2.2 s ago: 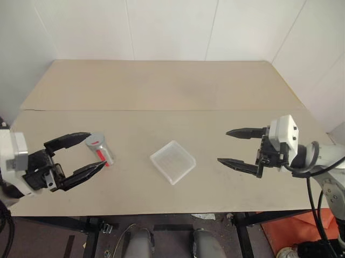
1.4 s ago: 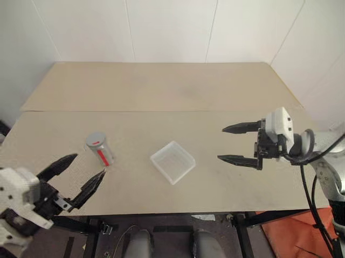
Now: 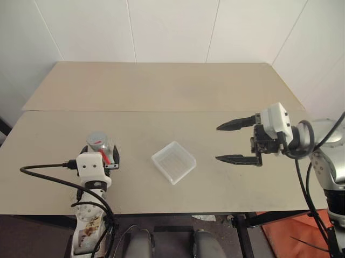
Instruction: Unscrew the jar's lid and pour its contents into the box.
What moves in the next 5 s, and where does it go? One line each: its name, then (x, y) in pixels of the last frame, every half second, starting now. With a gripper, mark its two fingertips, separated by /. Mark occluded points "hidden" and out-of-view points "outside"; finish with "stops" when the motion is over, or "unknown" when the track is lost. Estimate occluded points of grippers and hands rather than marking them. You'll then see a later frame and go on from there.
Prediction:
silver jar with red stripe: (101, 151) (103, 149) (107, 146) (122, 127) (143, 123) (154, 130) (158, 137) (159, 141) (153, 139) (147, 136) (148, 136)
gray lid with red mark: (95, 140) (99, 138) (103, 135) (118, 113) (139, 108) (151, 114) (157, 123) (158, 127) (151, 124) (145, 121) (145, 121)
left gripper: (87, 145)/(115, 145) (91, 141)/(114, 140) (96, 139)/(113, 138) (115, 119)/(132, 122) (141, 114)/(153, 124) (154, 120)/(163, 134) (160, 127)/(167, 144) (162, 130)/(167, 150) (155, 127)/(161, 146) (149, 126)/(157, 142) (150, 126)/(157, 142)
right gripper: (216, 129)/(215, 157) (216, 130)/(215, 159) (216, 130)/(215, 161) (199, 118)/(195, 148) (169, 102)/(160, 129) (153, 97)/(139, 121) (149, 110)/(146, 134) (141, 119)/(150, 147) (143, 113)/(150, 145) (149, 101)/(142, 129) (139, 100)/(128, 126)

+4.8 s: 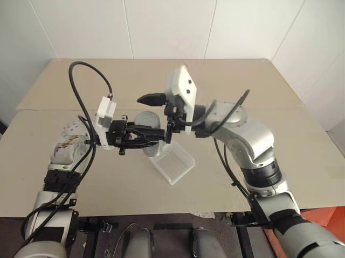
silver jar with red stripe: (150, 136) (145, 136) (139, 137) (147, 131) (148, 132) (145, 133) (142, 134) stops
gray lid with red mark: (147, 121) (142, 121) (136, 121) (144, 117) (146, 117) (142, 118) (139, 120) stops
left gripper: (151, 127)/(159, 142) (147, 126)/(154, 142) (141, 126)/(149, 142) (149, 122)/(157, 137) (150, 123)/(158, 138) (147, 123)/(155, 138) (144, 125)/(153, 140) stops
right gripper: (137, 101)/(126, 128) (151, 97)/(140, 122) (170, 92)/(159, 115) (154, 98)/(146, 128) (135, 98)/(125, 125) (146, 101)/(137, 127) (166, 98)/(157, 122) (149, 105)/(141, 135) (132, 103)/(123, 130) (140, 103)/(132, 130) (149, 104)/(141, 130)

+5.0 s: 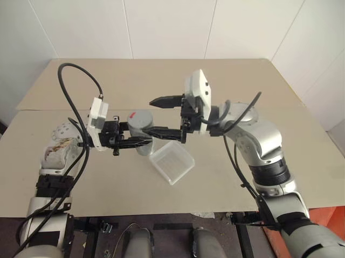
silver jar with red stripe: (142, 135) (142, 135) (143, 135) (144, 135) (144, 135) (144, 134) (145, 132) (148, 128) (168, 102) (174, 123) (167, 115)
gray lid with red mark: (140, 120) (140, 121) (141, 121) (142, 121) (161, 119) (185, 116) (213, 127) (221, 155) stops
left gripper: (144, 126)/(153, 141) (144, 126)/(153, 142) (146, 126)/(154, 142) (147, 126)/(155, 142) (147, 126)/(155, 141) (147, 125)/(155, 140) (147, 124)/(156, 138) (150, 119)/(159, 133) (171, 100)/(180, 100) (176, 124)/(185, 126) (167, 114)/(177, 115)
right gripper: (149, 104)/(141, 130) (162, 102)/(153, 127) (151, 107)/(142, 136) (137, 104)/(127, 130) (157, 104)/(146, 126) (182, 105)/(171, 121) (211, 119)/(199, 130) (222, 147)/(206, 159) (212, 138)/(204, 157) (206, 136)/(199, 157) (205, 135)/(198, 157)

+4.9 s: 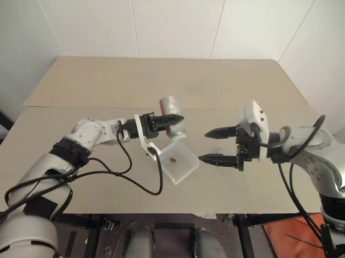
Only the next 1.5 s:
silver jar with red stripe: (173, 118) (141, 104) (138, 116) (134, 128)
left gripper: (175, 118)/(184, 118) (135, 98)/(150, 104) (129, 113)/(147, 119) (123, 128)/(144, 135)

